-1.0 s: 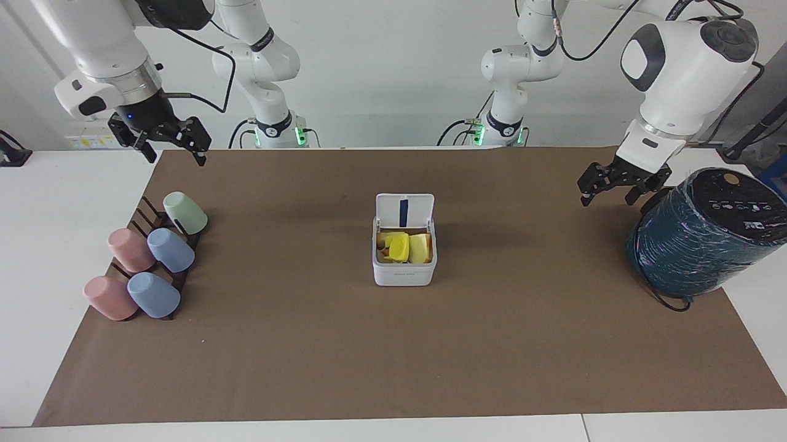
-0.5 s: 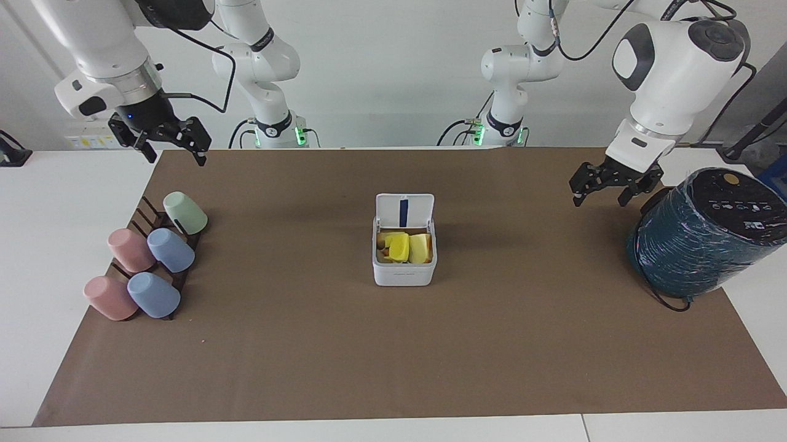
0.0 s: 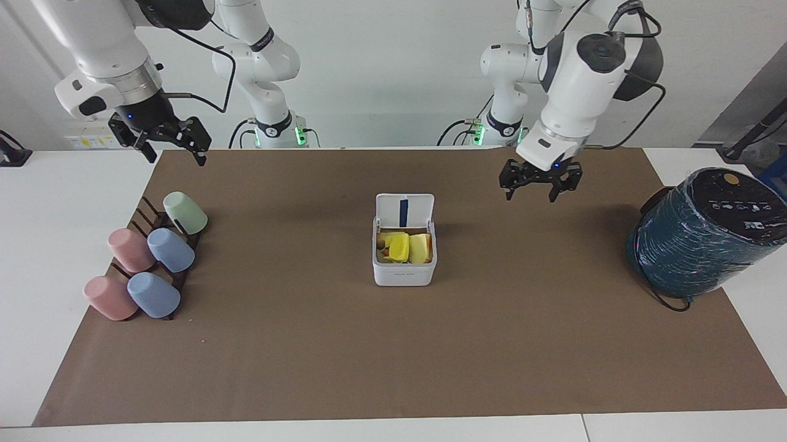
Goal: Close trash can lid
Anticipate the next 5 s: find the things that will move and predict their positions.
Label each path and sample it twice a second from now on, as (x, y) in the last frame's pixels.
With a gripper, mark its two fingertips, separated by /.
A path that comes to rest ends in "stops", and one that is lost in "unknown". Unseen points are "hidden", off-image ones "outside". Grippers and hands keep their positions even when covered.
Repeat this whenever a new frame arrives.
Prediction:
white trash can lid: (405, 211) (405, 211) (405, 211) (405, 211) (405, 212) (405, 220) (405, 230) (405, 236) stops
robot's left gripper: (508, 198)/(548, 199) (446, 179)/(482, 180) (403, 178)/(436, 178) (405, 186)/(415, 186) (402, 197)/(402, 197) (402, 218)/(403, 218) (400, 232)/(401, 232) (397, 251)/(397, 251) (399, 252)/(399, 252) (433, 252)/(434, 252) (493, 243)/(494, 243)

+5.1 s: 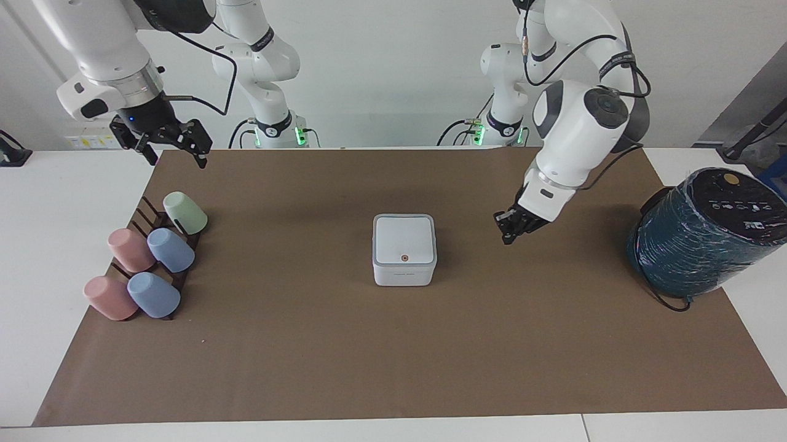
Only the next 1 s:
robot's left gripper: (506, 242)/(506, 242) (575, 223)/(576, 223) (573, 196)/(604, 196)

